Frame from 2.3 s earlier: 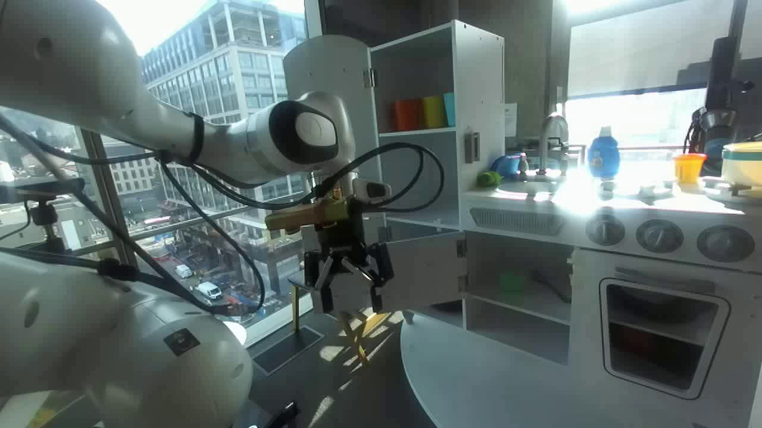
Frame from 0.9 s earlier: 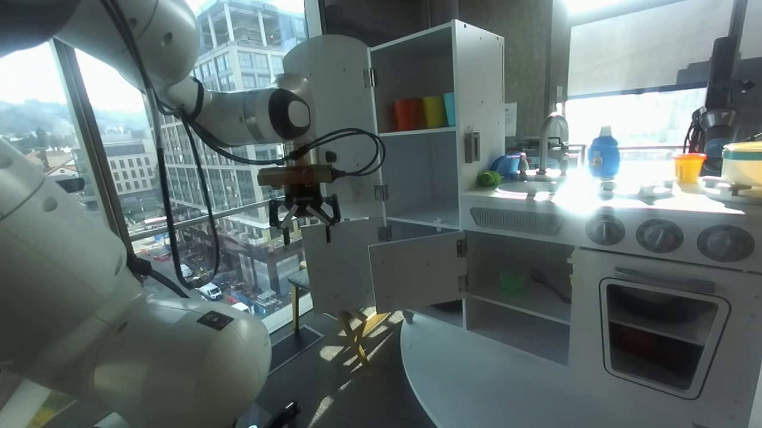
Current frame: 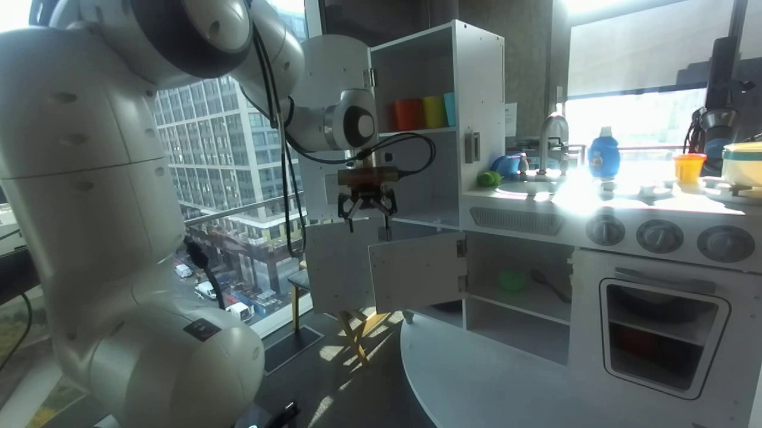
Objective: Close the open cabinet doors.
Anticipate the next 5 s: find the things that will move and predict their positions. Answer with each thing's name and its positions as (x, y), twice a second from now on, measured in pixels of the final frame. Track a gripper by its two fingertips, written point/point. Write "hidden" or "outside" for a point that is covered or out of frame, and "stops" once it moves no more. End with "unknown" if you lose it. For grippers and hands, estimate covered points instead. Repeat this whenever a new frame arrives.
small white cabinet door with grey handle: (418, 272) (420, 274) (458, 294) (475, 294) (491, 291) (504, 288) (512, 284) stops
gripper: (386, 229)/(354, 233) (411, 248)/(376, 249) (428, 268)/(390, 267) (466, 267)/(427, 265) (504, 269)/(468, 265) (515, 270)/(483, 268) (519, 269)/(489, 268) (504, 259)/(472, 258) (413, 256)/(381, 258) (316, 242)/(284, 248) (319, 228)/(295, 227)

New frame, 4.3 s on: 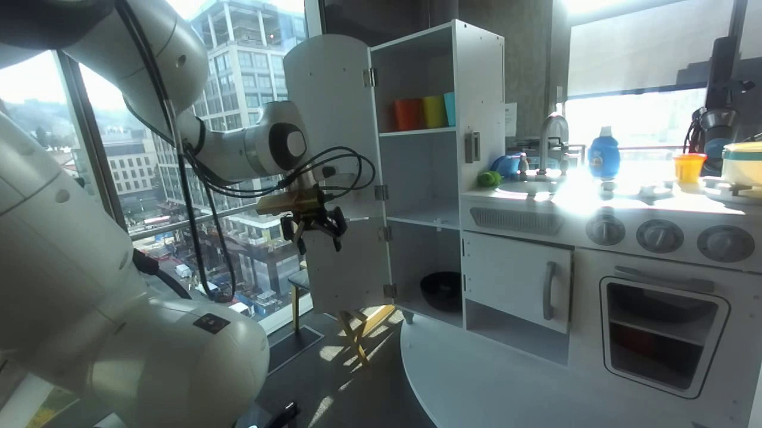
square white toy freezer door: (348, 265) (348, 265) (348, 265) (348, 265) (347, 266) (362, 270) (396, 275) (420, 277) stops
gripper: (341, 250)/(309, 254) (309, 229)/(282, 231) (329, 225)/(309, 218) (332, 229)/(317, 218) (339, 239)/(325, 230) (357, 248)/(342, 241) (386, 232)/(372, 238) (339, 220)/(321, 224) (264, 199)/(243, 203) (279, 174)/(261, 177) (298, 161)/(284, 161)

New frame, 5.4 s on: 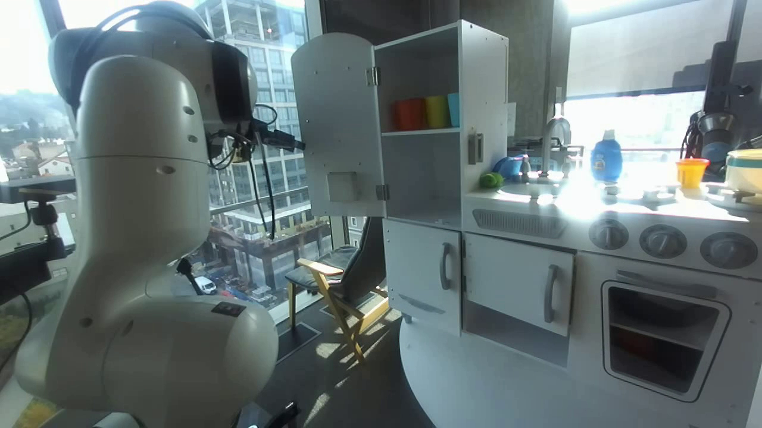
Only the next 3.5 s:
tall arched white toy fridge door: (341, 127) (338, 127) (335, 126) (336, 128) (363, 127) (394, 124) (405, 124) (406, 124)
gripper: (304, 146)/(294, 148) (312, 140)/(308, 145) (317, 143)/(312, 148) (311, 145)/(311, 150) (347, 145)/(352, 148) (413, 145)/(410, 142) (431, 148)/(422, 143) (418, 155)/(403, 159)

